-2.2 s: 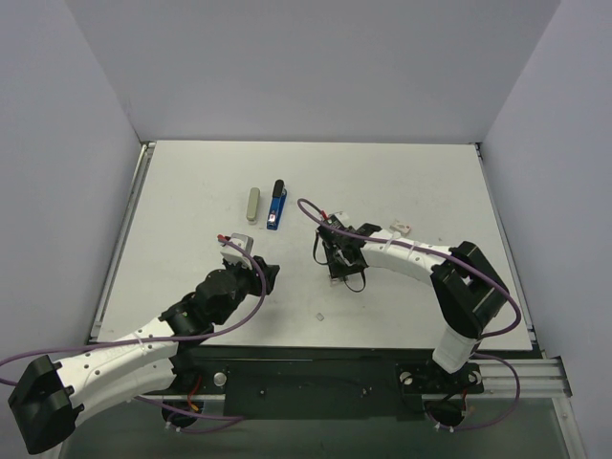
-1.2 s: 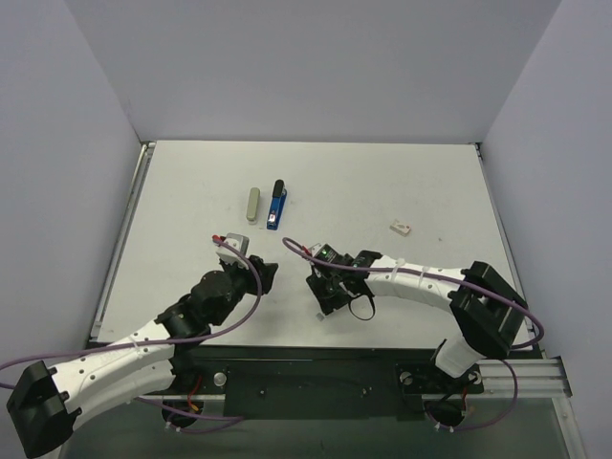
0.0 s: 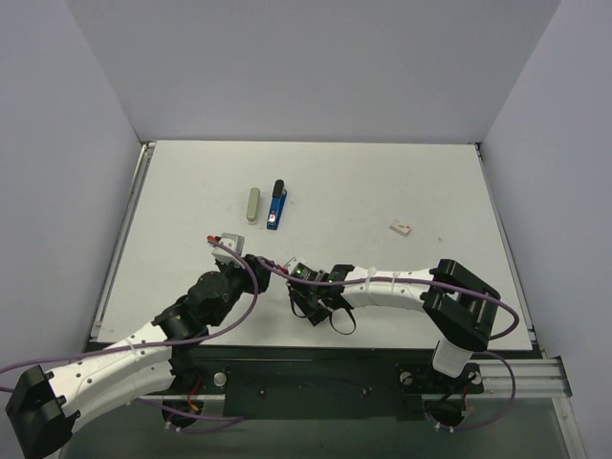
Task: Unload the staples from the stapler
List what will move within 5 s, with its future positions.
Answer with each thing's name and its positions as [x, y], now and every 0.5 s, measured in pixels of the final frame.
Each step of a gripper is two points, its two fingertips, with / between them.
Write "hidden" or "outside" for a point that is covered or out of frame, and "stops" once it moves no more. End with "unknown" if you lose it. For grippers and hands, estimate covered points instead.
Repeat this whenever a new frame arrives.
robot's right gripper: [313, 318]/[320, 312] [316, 316]/[319, 313] [329, 291]/[333, 289] [336, 270]/[340, 269] stops

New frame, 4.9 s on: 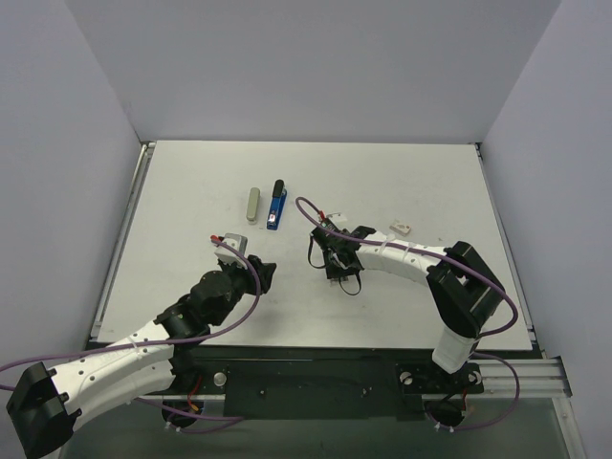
robot's right gripper: [334, 274]/[340, 273] [335, 273]/[341, 272] [333, 276]/[339, 275] [334, 276]/[338, 275] [336, 274]/[340, 274] [334, 278]/[339, 277] [332, 277]/[341, 276] [349, 246]/[361, 246] [396, 221]/[409, 228] [412, 216]/[424, 225] [397, 220]/[410, 228]

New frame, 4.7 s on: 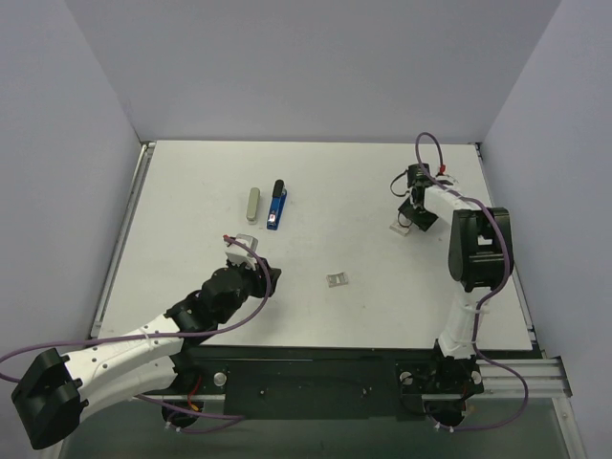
white staple box sleeve: [401, 228] [391, 228] [364, 232] [331, 247] [308, 273] [302, 281] stops
robot's left gripper: [265, 265]/[279, 269] [264, 264]/[279, 268] [265, 264]/[279, 267] [264, 263]/[279, 267] [262, 262]/[277, 265] [255, 259]/[271, 262] [257, 266]/[272, 269] [270, 279]/[279, 280] [280, 283]/[285, 283] [283, 281]/[288, 281] [285, 280]/[289, 281]
robot's right gripper: [409, 218]/[421, 228] [391, 220]/[403, 229] [361, 225]/[373, 232] [327, 239]/[340, 244] [300, 265]/[313, 266] [298, 272]/[313, 270] [329, 257]/[346, 257] [350, 267]/[362, 267] [344, 270]/[354, 270] [345, 273]/[351, 273] [345, 276]/[350, 276]

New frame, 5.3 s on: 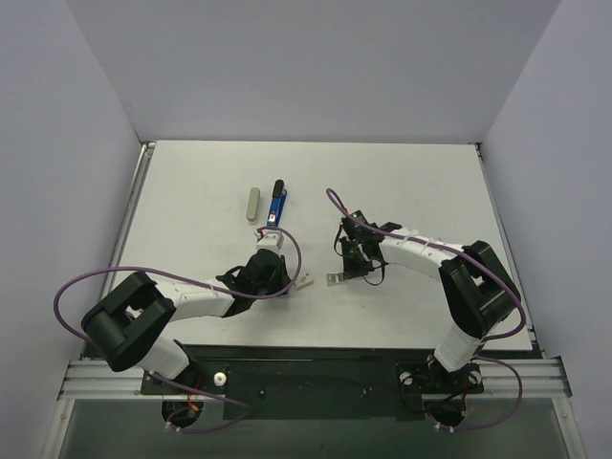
white staple box sleeve: [302, 281] [304, 281] [307, 281] [309, 280] [310, 280] [310, 279] [311, 278] [315, 280] [320, 286] [326, 285] [329, 285]
small staple box tray: [337, 278] [334, 278] [331, 276] [328, 274] [328, 276] [325, 275] [324, 274] [327, 278] [335, 283] [341, 283] [343, 282]
robot's left gripper: [285, 280]/[289, 281] [287, 281]/[291, 281] [292, 280]/[295, 280] [294, 280]/[297, 280] [295, 281]/[297, 281] [296, 280]/[298, 281] [298, 280]/[300, 280] [302, 281]/[303, 281] [311, 285]/[311, 285] [316, 286]/[316, 286] [318, 287]/[318, 287]
robot's right gripper: [345, 277]/[348, 276] [342, 278]/[344, 277] [339, 271]/[341, 271] [338, 270]/[340, 270] [335, 273]/[337, 273] [335, 273]/[337, 272] [333, 268]/[335, 267] [333, 270]/[335, 269] [341, 279]/[344, 279] [352, 280]/[354, 280] [353, 280]/[355, 280]

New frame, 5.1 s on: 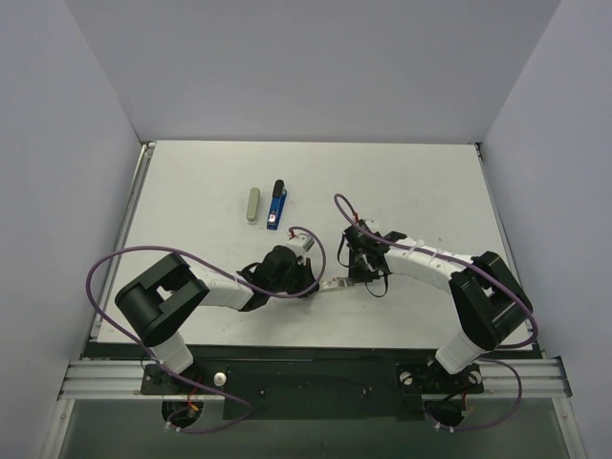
small staple box tray: [343, 282] [341, 284] [340, 282] [337, 277] [337, 278] [338, 278] [338, 278] [335, 278] [328, 275] hidden hidden
robot's left gripper: [318, 287]/[318, 287] [319, 287]/[319, 287] [317, 288]/[317, 288] [314, 291]/[314, 291] [311, 291]/[311, 291] [294, 288]/[294, 288] [298, 279]/[298, 279] [308, 277]/[308, 277] [312, 276]/[312, 276] [314, 277]/[314, 277] [309, 276]/[310, 277]
robot's right gripper: [353, 280]/[355, 280] [350, 280]/[352, 280] [348, 278]/[350, 278] [346, 277]/[348, 277] [346, 276]/[352, 277] [359, 272]/[362, 272] [362, 281]/[364, 282] [347, 275]/[349, 275] [338, 272]/[339, 272] [335, 272]/[337, 272] [345, 273]/[350, 275]

